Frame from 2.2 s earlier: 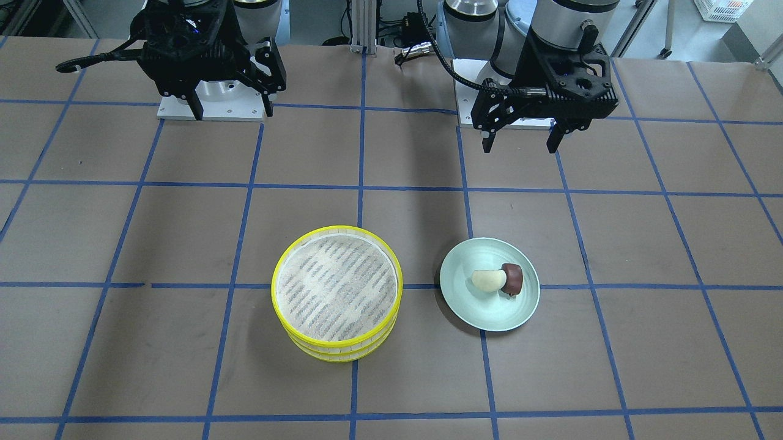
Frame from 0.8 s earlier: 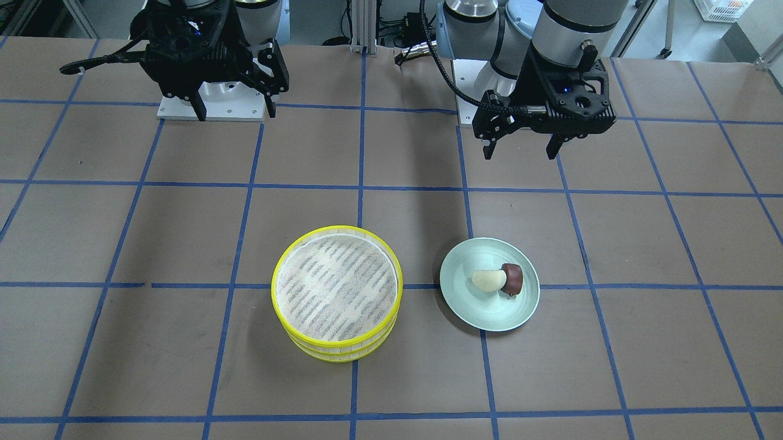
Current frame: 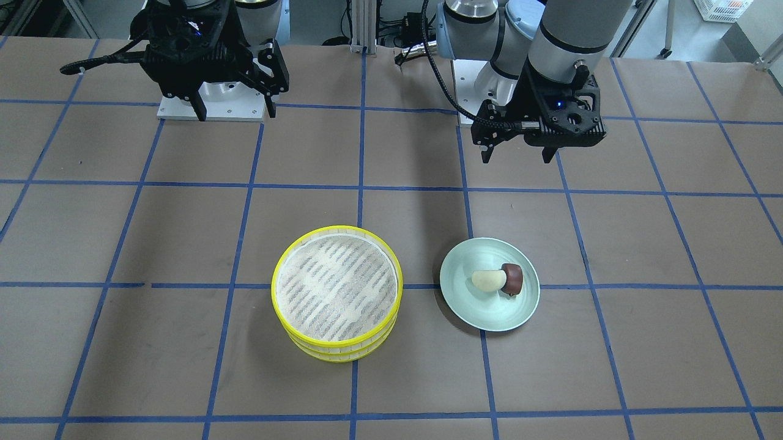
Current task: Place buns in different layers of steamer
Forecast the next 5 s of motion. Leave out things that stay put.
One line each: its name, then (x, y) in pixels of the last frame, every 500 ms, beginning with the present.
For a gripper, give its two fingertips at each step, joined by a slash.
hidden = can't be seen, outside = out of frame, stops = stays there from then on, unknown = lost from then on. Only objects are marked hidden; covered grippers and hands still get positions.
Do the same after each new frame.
yellow-rimmed steamer layer: (336, 288) (336, 288) (336, 288) (336, 288) (336, 288) (336, 288) (336, 288) (336, 288) (336, 288) (324, 279) (304, 262)
robot's left gripper: (542, 160)/(486, 160) (540, 160)/(485, 159) (541, 160)/(486, 159) (540, 161)/(485, 160) (540, 161)/(485, 160) (540, 161)/(485, 160) (549, 169)/(494, 168) (558, 224)/(505, 222) (545, 270)/(496, 254) (529, 290)/(491, 260) (516, 296)/(484, 264)
robot's right gripper: (271, 116)/(208, 119) (272, 116)/(208, 119) (272, 116)/(208, 119) (272, 116)/(208, 119) (272, 116)/(208, 119) (274, 139)/(210, 143) (286, 205)/(226, 208) (299, 256)/(247, 258) (297, 265)/(262, 265) (280, 267)/(275, 267) (257, 259)/(251, 259)

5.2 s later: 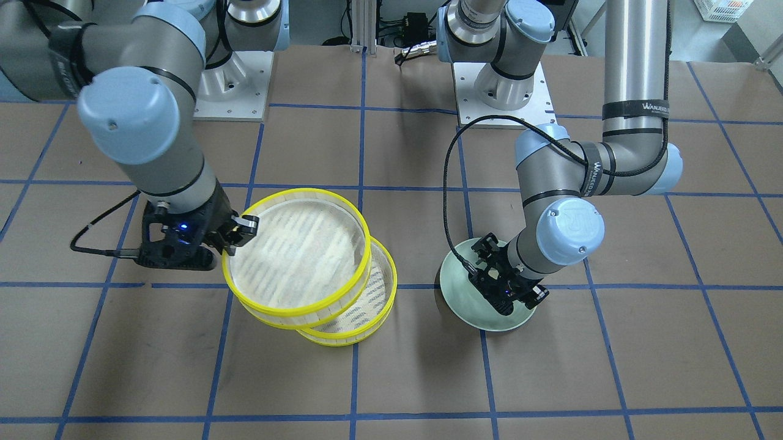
yellow-rimmed steamer layer: (297, 257) (242, 226) (186, 194) (158, 178) (159, 177) (159, 176) (159, 177) (189, 195) (241, 226) (293, 257) (313, 266)
white bun: hidden hidden hidden (452, 286) (398, 284) (358, 283) (361, 287) (364, 288) (368, 286) (372, 285) hidden
robot's left gripper: (512, 295)/(481, 263) (502, 288)/(480, 264) (494, 284)/(488, 278) (461, 285)/(456, 281) (395, 285)/(392, 282) (357, 278)/(354, 275) (361, 284)/(343, 266) (378, 290)/(343, 257) (415, 283)/(376, 254) (495, 271)/(447, 252) (532, 263)/(484, 256)
robot's right gripper: (236, 250)/(230, 250) (135, 208)/(129, 208) (85, 180)/(79, 180) (84, 174)/(78, 174) (86, 173)/(80, 173) (86, 173)/(80, 173) (86, 173)/(80, 173) (93, 185)/(87, 185) (151, 220)/(145, 220) (222, 248)/(216, 248) (263, 258)/(258, 258)

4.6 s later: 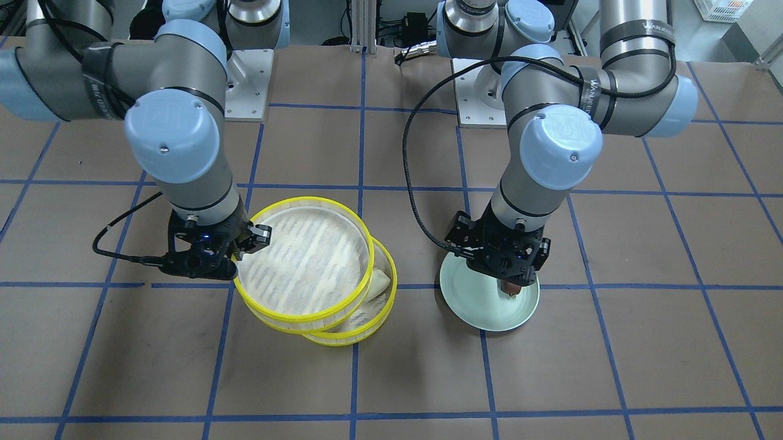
yellow-rimmed steamer layer: (305, 264) (316, 266) (327, 268) (337, 271) stops
brown bun: (511, 279) (511, 279) (511, 279) (511, 279) hidden (505, 284) (506, 279) (506, 269) (439, 263) (371, 257) (312, 259)
robot's left gripper: (508, 269)/(459, 253) (534, 261)/(487, 256) (530, 266)/(486, 262) (525, 273)/(482, 269) (523, 274)/(483, 270) (511, 276)/(494, 273) (510, 278)/(502, 277) (490, 265)/(485, 264) (402, 256)/(397, 256) (357, 251)/(344, 249) (374, 250)/(324, 243)
robot's right gripper: (238, 253)/(233, 253) (265, 259)/(260, 258) (271, 259)/(266, 259) (276, 262)/(271, 262) (278, 265)/(273, 264) (279, 265)/(271, 264) (289, 229)/(237, 226) (270, 134)/(207, 129) (257, 113)/(190, 111) (228, 114)/(159, 114) (225, 113)/(156, 114)

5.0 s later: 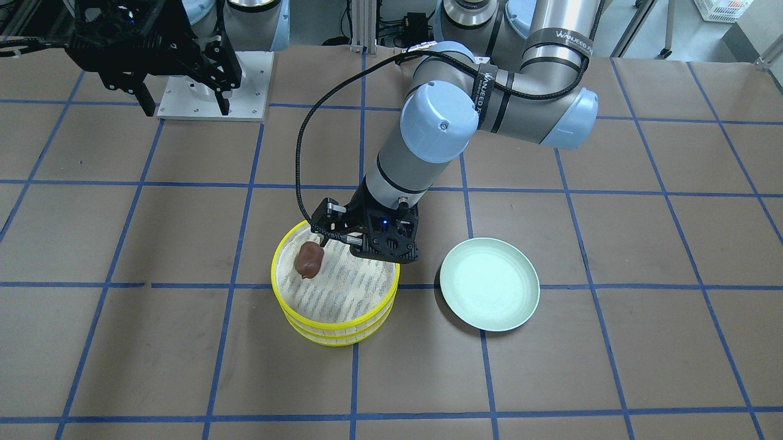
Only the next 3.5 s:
robot's left gripper: (374, 250)/(324, 243) (410, 250)/(358, 244) (499, 221)/(442, 217) (558, 176)/(498, 175) (570, 163)/(509, 163) (607, 153)/(543, 157) (610, 153)/(548, 156) (583, 158)/(524, 157)

